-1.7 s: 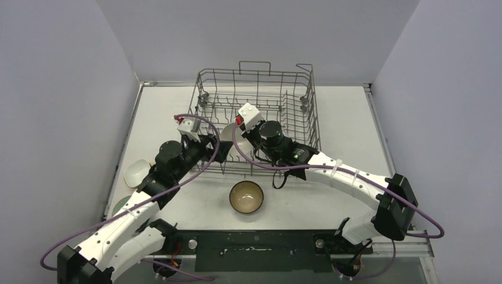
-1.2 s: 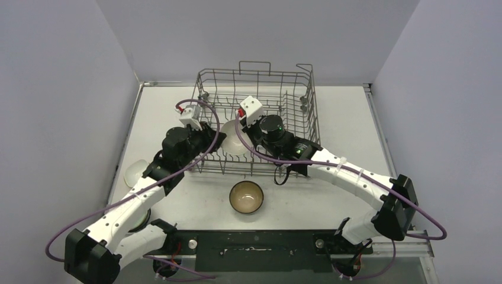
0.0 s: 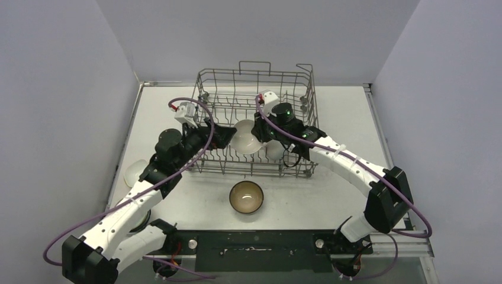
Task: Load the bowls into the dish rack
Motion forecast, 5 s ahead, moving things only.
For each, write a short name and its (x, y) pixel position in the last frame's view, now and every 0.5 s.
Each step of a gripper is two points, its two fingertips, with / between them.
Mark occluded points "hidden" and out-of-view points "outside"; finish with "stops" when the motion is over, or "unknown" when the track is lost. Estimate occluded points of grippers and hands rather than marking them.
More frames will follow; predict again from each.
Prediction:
beige bowl with cream inside: (247, 137) (248, 131) (248, 129) (250, 134) (251, 136) (250, 134) (248, 131) (249, 130) (249, 128) (248, 126) (245, 123)
robot's left gripper: (218, 128)/(235, 128) (229, 132)/(240, 131) (239, 135)/(245, 134) (241, 135)/(247, 134) (238, 134)/(246, 133) (236, 132)/(245, 132) (234, 131)/(243, 130) (237, 135)/(248, 131) (239, 138)/(249, 133) (241, 135)/(246, 132) (235, 135)/(243, 133)
robot's right gripper: (252, 131)/(254, 130) (250, 122)/(252, 120) (248, 123)/(250, 121) (248, 123)/(252, 119) (249, 121)/(264, 114) (252, 123)/(261, 118) (253, 124)/(255, 123) (253, 121)/(255, 120) (254, 121)/(256, 120) (254, 118)/(255, 117) (249, 119)/(262, 111)

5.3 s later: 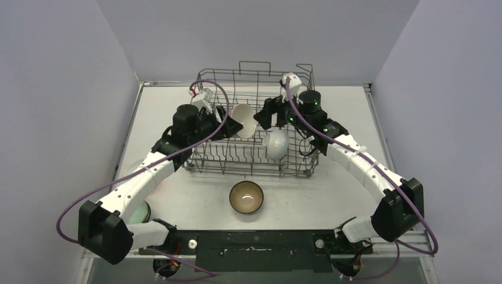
beige bowl with cream inside: (243, 121) hidden hidden hidden hidden hidden hidden hidden hidden hidden (266, 147)
robot's left gripper: (230, 127)/(242, 126) (234, 133)/(248, 133) (236, 134)/(251, 136) (239, 133)/(254, 136) (242, 132)/(257, 136) (244, 133)/(258, 138) (244, 137)/(259, 142) (245, 138)/(259, 143) (246, 141)/(260, 147) (246, 144)/(267, 153) (251, 143)/(274, 152)
robot's right gripper: (255, 116)/(273, 107) (275, 107)/(299, 102) (279, 111)/(303, 107) (280, 112)/(304, 108) (289, 109)/(315, 107) (302, 103)/(330, 103) (302, 103)/(330, 103) (300, 104)/(328, 103) stops

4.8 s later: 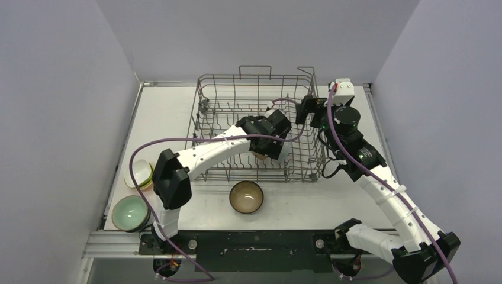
robot's left gripper: (248, 145)/(271, 154) (252, 143)/(274, 150) (258, 132)/(279, 139) (257, 131)/(276, 137) (258, 135)/(274, 139) (257, 138)/(272, 141) (256, 142)/(268, 144) (249, 149)/(264, 152) (236, 133)/(251, 131) (228, 134)/(243, 132) (207, 139)/(226, 138)
robot's right gripper: (297, 104)/(324, 103) (293, 105)/(319, 102) (290, 104)/(316, 101) (290, 107)/(316, 104) (295, 108)/(321, 108) (290, 110)/(314, 110) (281, 113)/(303, 112) (273, 118)/(291, 115) (281, 126)/(301, 123) (271, 136)/(289, 132) (266, 140)/(283, 135)

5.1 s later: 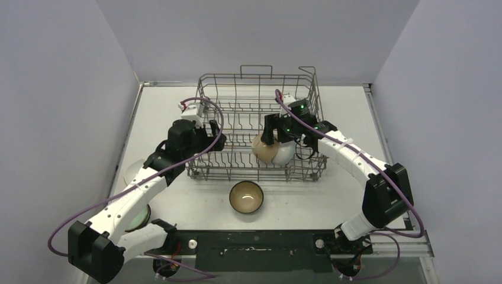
robot's left gripper: (205, 137)/(225, 137) (202, 139)/(222, 139) (203, 139)/(222, 138) (208, 140)/(227, 140) (209, 138)/(227, 139) (208, 137)/(226, 138) (222, 147)/(237, 153) (238, 190)/(253, 198) (224, 206)/(240, 199) (236, 201)/(239, 200) (231, 205)/(232, 205)
robot's right gripper: (262, 140)/(279, 135) (261, 138)/(274, 135) (256, 138)/(270, 133) (258, 140)/(277, 135) (258, 139)/(272, 134) (253, 143)/(270, 134) (252, 135)/(270, 128) (260, 131)/(277, 126) stops

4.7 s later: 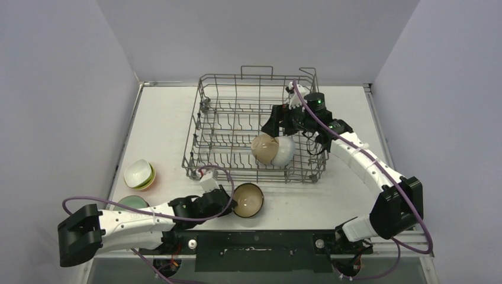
dark blue bowl with brown inside: (248, 200) (248, 181) (248, 162) (248, 142) (252, 138) (256, 134) (259, 130) (260, 131) (260, 132) (259, 131) (256, 120)
robot's left gripper: (235, 203)/(236, 203) (232, 199)/(234, 199) (241, 166)/(243, 167) (231, 138)/(233, 138) (234, 131)/(235, 132) (226, 118)/(240, 119) (233, 132)/(244, 129) (245, 139)/(254, 134) (249, 133)/(255, 130) (252, 137)/(257, 134) (244, 126)/(252, 122)
robot's right gripper: (262, 129)/(279, 124) (263, 128)/(280, 123) (265, 124)/(282, 119) (266, 122)/(282, 116) (251, 131)/(265, 125) (261, 129)/(264, 128) (262, 127)/(265, 126) (256, 125)/(258, 124) (253, 125)/(256, 123) (249, 123)/(261, 117) (258, 118)/(276, 111)

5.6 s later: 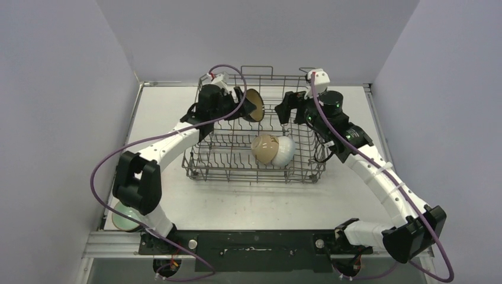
dark blue bowl with brown inside: (253, 105) (266, 100) hidden hidden hidden hidden hidden (281, 116) stops
robot's left gripper: (242, 110)/(255, 107) (257, 102)/(273, 101) (264, 103)/(281, 106) (264, 101)/(280, 104) (267, 103)/(284, 106) (268, 104)/(286, 107) (271, 107)/(294, 111) (268, 106)/(290, 110) (243, 98)/(265, 98) (178, 125)/(199, 118) (146, 169)/(159, 148)
robot's right gripper: (276, 108)/(299, 103) (296, 111)/(321, 110) (302, 118)/(325, 120) (301, 118)/(324, 120) (306, 115)/(330, 117) (312, 112)/(336, 115) (311, 112)/(335, 115) (310, 112)/(334, 114) (300, 113)/(323, 113) (292, 116)/(313, 114) (290, 116)/(310, 115)

